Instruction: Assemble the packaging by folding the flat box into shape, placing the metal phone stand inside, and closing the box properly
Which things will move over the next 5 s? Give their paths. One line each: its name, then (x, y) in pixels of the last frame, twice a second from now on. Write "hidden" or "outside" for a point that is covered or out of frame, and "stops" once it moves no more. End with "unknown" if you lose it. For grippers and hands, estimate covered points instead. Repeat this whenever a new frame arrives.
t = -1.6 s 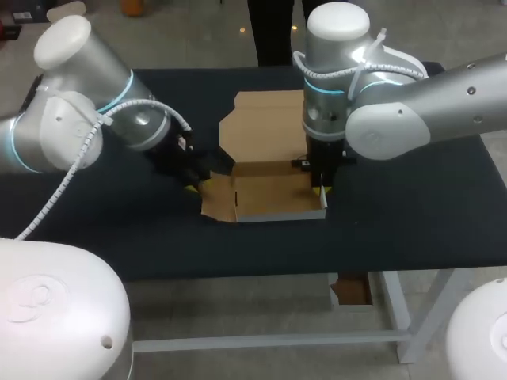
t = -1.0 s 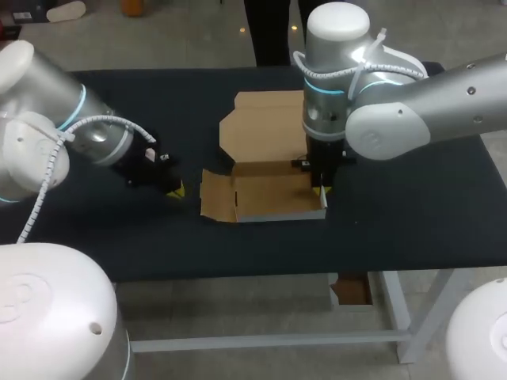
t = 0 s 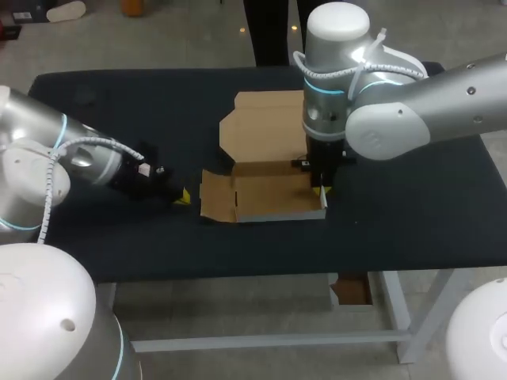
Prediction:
robot's left gripper: (184, 199) (197, 198) (206, 197) (212, 192) (220, 191) (224, 189) (224, 189) (221, 188) (227, 188) (233, 185) (235, 186)

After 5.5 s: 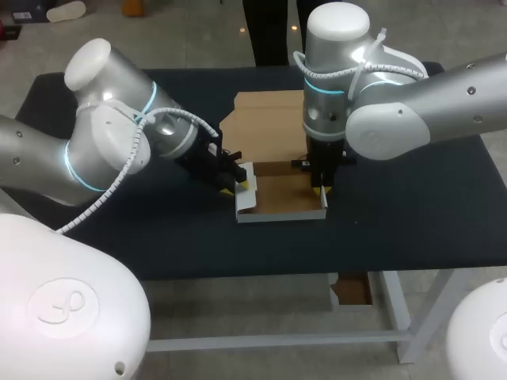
robot's left gripper: (237, 185) (239, 187) (239, 188) (240, 189) (240, 192) stops

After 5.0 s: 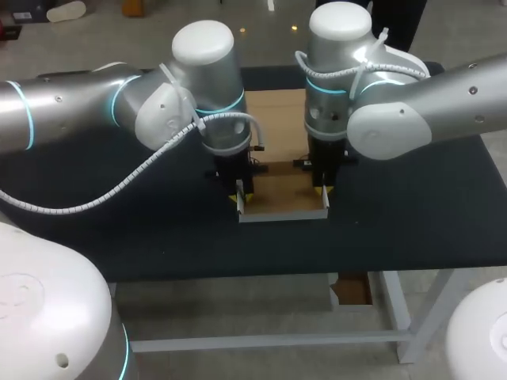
cardboard box: (277, 156) (277, 155) (277, 155) (277, 155) (277, 154) (276, 155) (274, 157) (271, 157) (266, 159) (261, 159) (257, 158)
robot's left gripper: (241, 195) (240, 194) (238, 194) (238, 195) (238, 195) (235, 196) (232, 196) (228, 196) (222, 199) (219, 199) (216, 198)
robot's right gripper: (326, 189) (326, 189) (326, 189) (326, 187) (326, 176) (344, 170) (357, 173) (356, 183) (383, 193) (395, 197) (395, 199)

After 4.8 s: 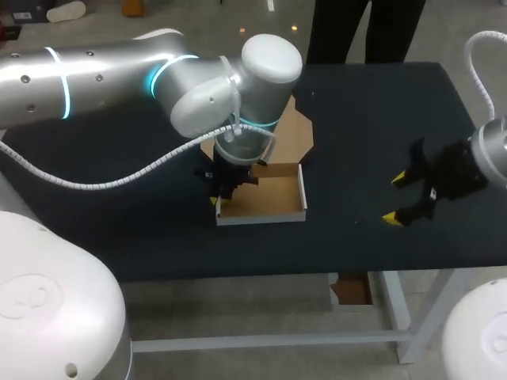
robot's left gripper: (217, 198) (217, 197) (214, 198) (216, 197) (218, 191) (206, 189) (183, 199) (154, 206) (133, 206) (124, 207) (124, 201)
robot's right gripper: (396, 199) (392, 197) (388, 196) (388, 196) (390, 195) (392, 193) (396, 191) (410, 180) (433, 174) (453, 175) (457, 176)

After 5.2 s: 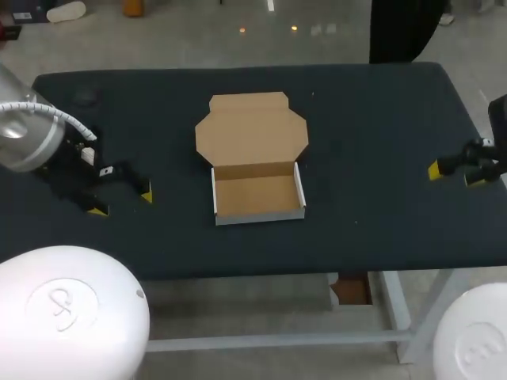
robot's left gripper: (123, 201) (126, 199) (128, 195) (130, 191) (123, 181) (114, 169) (107, 163) (98, 160) (93, 159) stops

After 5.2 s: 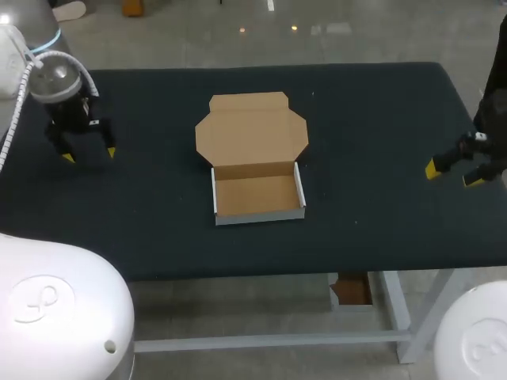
robot's left gripper: (91, 153) (86, 142) (83, 132) (81, 128) (80, 125) (82, 124) (82, 124) (82, 124) (82, 124) (80, 122) (80, 117)

